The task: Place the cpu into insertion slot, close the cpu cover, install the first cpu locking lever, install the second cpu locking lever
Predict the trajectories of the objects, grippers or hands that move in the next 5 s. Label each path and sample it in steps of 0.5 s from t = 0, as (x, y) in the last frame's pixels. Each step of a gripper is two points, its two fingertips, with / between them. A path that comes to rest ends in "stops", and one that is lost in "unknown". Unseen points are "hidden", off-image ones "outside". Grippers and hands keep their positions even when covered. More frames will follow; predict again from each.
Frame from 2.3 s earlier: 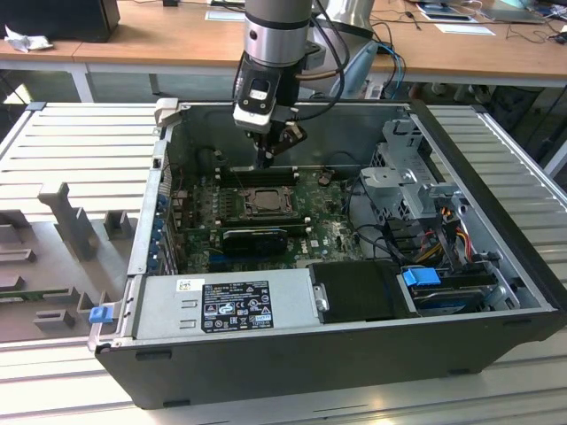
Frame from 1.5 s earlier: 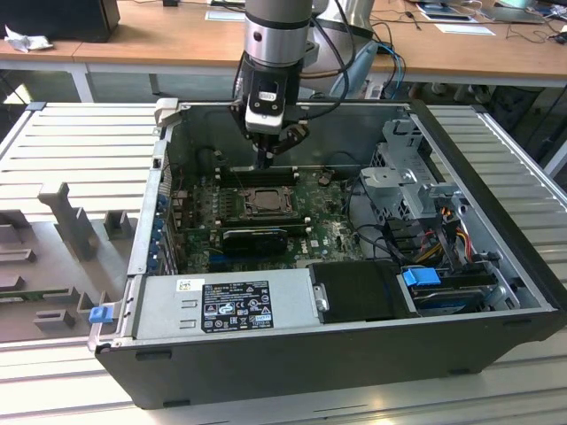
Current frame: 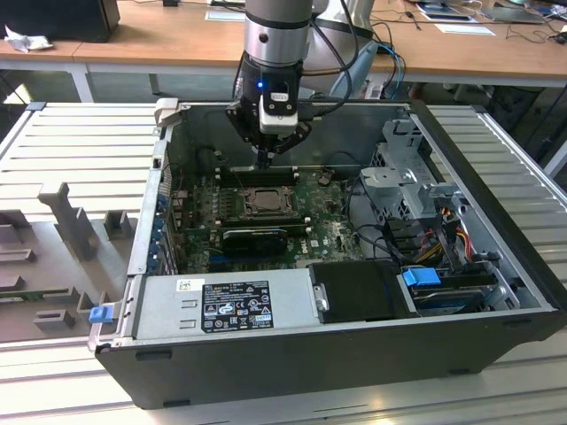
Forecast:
gripper: (264, 168)/(264, 168) (261, 168)/(260, 168) (259, 169)/(259, 169) (259, 169)/(259, 169) (259, 169)/(259, 169) (259, 170)/(259, 170) (259, 171)/(258, 170) (258, 171)/(258, 171) (258, 172)/(258, 172) (259, 172)/(259, 172) (253, 173)/(252, 173)

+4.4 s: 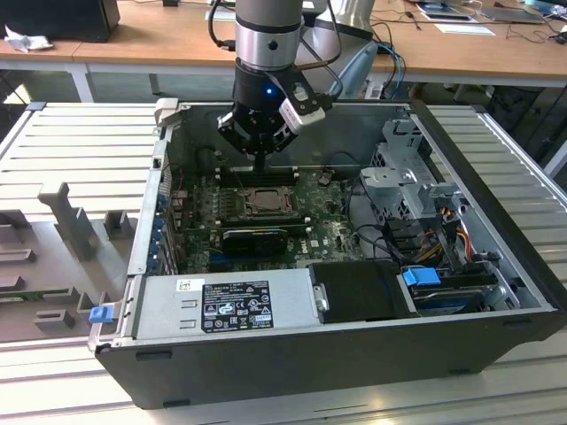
gripper: (259, 172)/(258, 172) (254, 173)/(254, 173) (246, 174)/(246, 174) (238, 175)/(238, 175) (226, 176)/(226, 176) (223, 175)/(223, 176) (223, 174)/(222, 174) (222, 171)/(222, 171) (224, 170)/(224, 170) (229, 169)/(229, 169) (236, 169)/(236, 169)

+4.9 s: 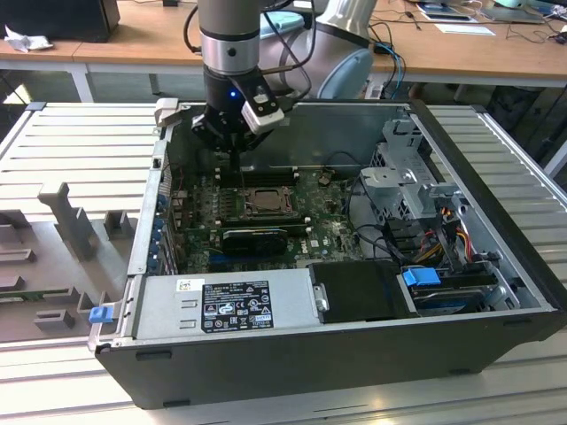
metal CPU locking lever: (242, 173) (256, 178) (262, 180) (262, 180) (262, 180) (262, 180) (262, 180) (263, 182) stops
gripper: (234, 169)/(234, 169) (243, 169)/(243, 169) (252, 170)/(251, 170) (259, 170)/(259, 170) (259, 168)/(259, 168) (259, 170)/(259, 170) (264, 175)/(264, 175) (268, 176)/(268, 176) (270, 176)/(270, 176) stops

